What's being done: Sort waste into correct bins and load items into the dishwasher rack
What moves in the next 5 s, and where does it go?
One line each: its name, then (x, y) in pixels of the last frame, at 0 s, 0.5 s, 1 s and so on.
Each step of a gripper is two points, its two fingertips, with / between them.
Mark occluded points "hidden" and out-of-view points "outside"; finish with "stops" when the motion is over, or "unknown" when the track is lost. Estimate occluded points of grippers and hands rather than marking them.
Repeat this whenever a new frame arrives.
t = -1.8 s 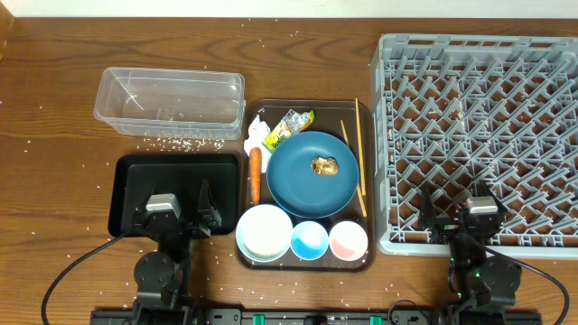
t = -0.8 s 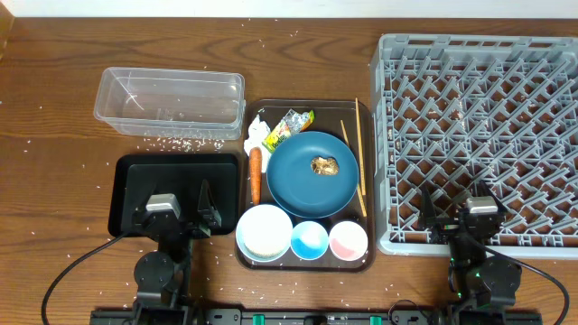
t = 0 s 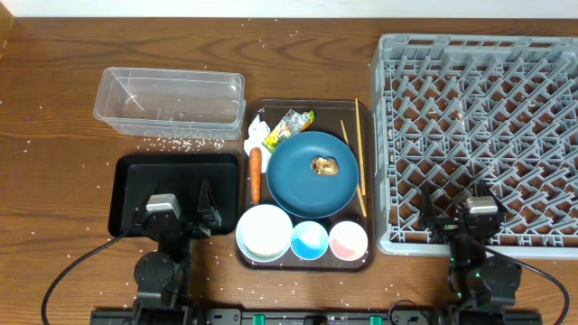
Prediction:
left gripper: (150, 185)/(204, 181) (150, 185)/(204, 181) (150, 185)/(204, 181) (150, 185)/(204, 181) (150, 185)/(204, 181) (150, 185)/(204, 181) (150, 185)/(204, 181) (159, 183)/(212, 182) (158, 179)/(223, 181) (164, 173)/(223, 173) (231, 164)/(231, 168)
right gripper: (425, 185)/(481, 181) (425, 185)/(481, 181) (425, 185)/(481, 181) (425, 185)/(481, 181) (425, 185)/(481, 181) (425, 185)/(481, 181) (425, 185)/(481, 181) (424, 185)/(481, 178) (423, 182)/(484, 173) (418, 170)/(466, 163) (398, 147)/(406, 144)

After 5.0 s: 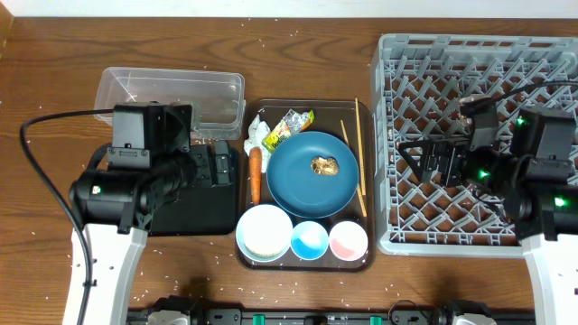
light blue cup: (309, 240) (309, 240) (309, 240) (309, 240) (309, 242) (309, 251) (306, 203) (308, 147) (326, 157) (327, 160) (375, 142)
left gripper: (231, 164)/(231, 168) (261, 169)/(261, 173) (283, 186)/(283, 189) (302, 222)/(299, 224) (303, 244)/(295, 241) (299, 248)/(294, 246) (291, 201)/(287, 202) (288, 146)/(284, 150) (303, 151)/(300, 155) (304, 152)/(301, 155) (300, 140)/(298, 144)
right gripper: (398, 147)/(406, 144) (416, 154)/(422, 145) (423, 159)/(428, 149) (423, 159)/(428, 149) (423, 159)/(428, 149) (423, 159)/(428, 149) (410, 154)/(416, 146) (391, 150)/(397, 143) (346, 172)/(356, 135) (333, 181)/(349, 140) (374, 160)/(392, 130)

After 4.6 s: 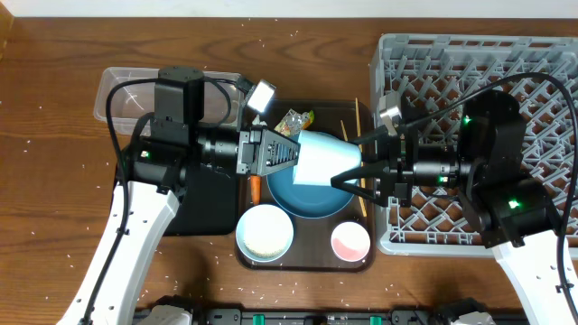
light blue cup: (327, 160) (387, 138) (474, 142) (519, 171) (518, 190) (514, 196) (511, 198) (509, 200) stops
pink cup: (350, 241) (350, 241) (350, 241) (350, 241) (350, 241) (350, 241) (350, 241) (350, 241) (346, 245) (337, 221) (329, 175)
left gripper: (303, 152)/(301, 155) (300, 137)/(298, 141) (298, 132)/(296, 135) (298, 133)/(296, 137) (299, 135)/(297, 139) (308, 157)/(305, 159) (323, 193)/(317, 192) (337, 229)/(329, 226) (338, 246)/(332, 242) (328, 218)/(324, 218) (316, 170)/(312, 172)
right gripper: (331, 181)/(349, 142) (385, 155)/(403, 128) (467, 153)/(471, 128) (510, 174)/(515, 151) (510, 184)/(522, 166) (504, 177)/(518, 159) (498, 163)/(514, 146) (493, 150)/(509, 133) (490, 144)/(508, 127) (454, 150)/(473, 130) (393, 160)/(414, 135)

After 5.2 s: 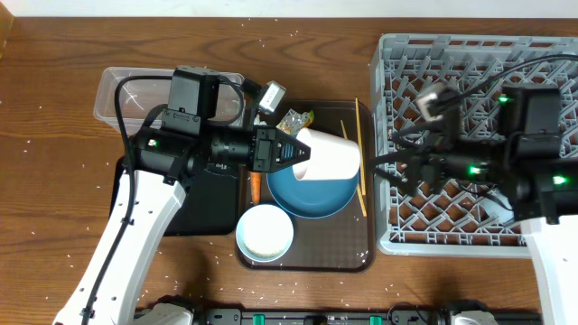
pink cup: (326, 156) (327, 158) (348, 151) (451, 141) (544, 168) (564, 191) (563, 195) (561, 197) stops
left gripper: (311, 151)/(307, 154) (308, 152)/(304, 156) (315, 149)/(312, 153) (318, 146)/(316, 149) (317, 144)/(315, 148) (317, 144)/(315, 148) (317, 144)/(315, 148) (317, 144)/(315, 148) (317, 144)/(315, 147) (297, 171)/(294, 175) (279, 184)/(276, 187)
right gripper: (368, 164)/(391, 137) (338, 180)/(361, 140) (344, 177)/(372, 140) (440, 159)/(469, 135) (525, 173)/(550, 153) (546, 183)/(568, 167) (547, 177)/(568, 167) (549, 167)/(567, 160) (555, 150)/(562, 141) (501, 144)/(514, 135) (458, 134)/(467, 127)

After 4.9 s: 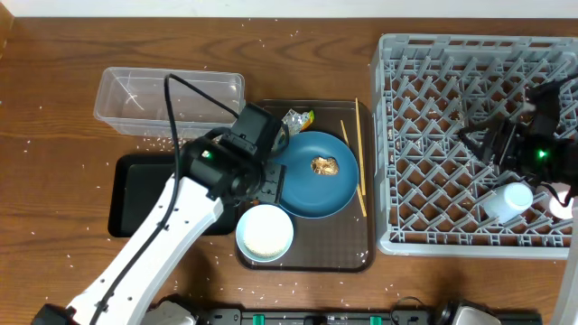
blue plate: (312, 174) (312, 174) (314, 174) (318, 175) (318, 181) (298, 171) (225, 168) (163, 190) (155, 189) (150, 177) (150, 168)
brown food scrap: (324, 166) (324, 166) (325, 166) (330, 166) (331, 172) (316, 161) (250, 162) (182, 186) (179, 194) hidden hidden
left gripper: (280, 184)/(276, 187) (277, 184)/(273, 187) (286, 173)/(281, 175) (291, 173)/(286, 175) (290, 173)/(286, 175) (266, 164)/(263, 167) (199, 172)/(196, 176) (148, 167)/(146, 171) (142, 158)/(141, 163) (124, 160)/(125, 164) (118, 160)/(120, 163)

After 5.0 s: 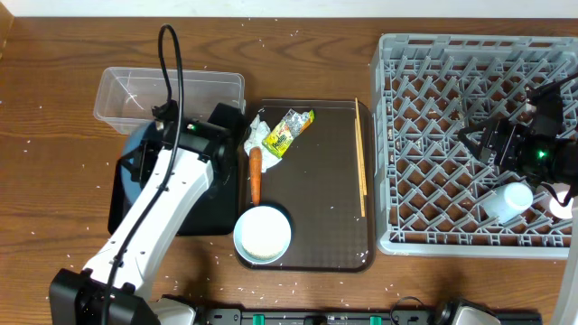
blue plate: (150, 168) (149, 170) (257, 110) (310, 129) (351, 141) (388, 125) hidden hidden (557, 92) (557, 94) (550, 91)
left gripper: (118, 160)/(120, 163) (117, 156)/(119, 160) (219, 135)/(217, 139) (263, 138)/(260, 142) (296, 149)/(293, 153) (309, 148)/(305, 152) (303, 155)/(299, 159) (299, 160)/(295, 164) (298, 163)/(294, 166) stops
right gripper: (458, 135)/(467, 128) (457, 135)/(466, 129) (426, 137)/(436, 130) (368, 151)/(385, 133) (387, 124)/(391, 127) (439, 126)/(442, 129) (495, 95)/(498, 98) (545, 73)/(548, 76) (571, 62)/(574, 68) (574, 56)/(575, 64) (574, 58)/(571, 68)

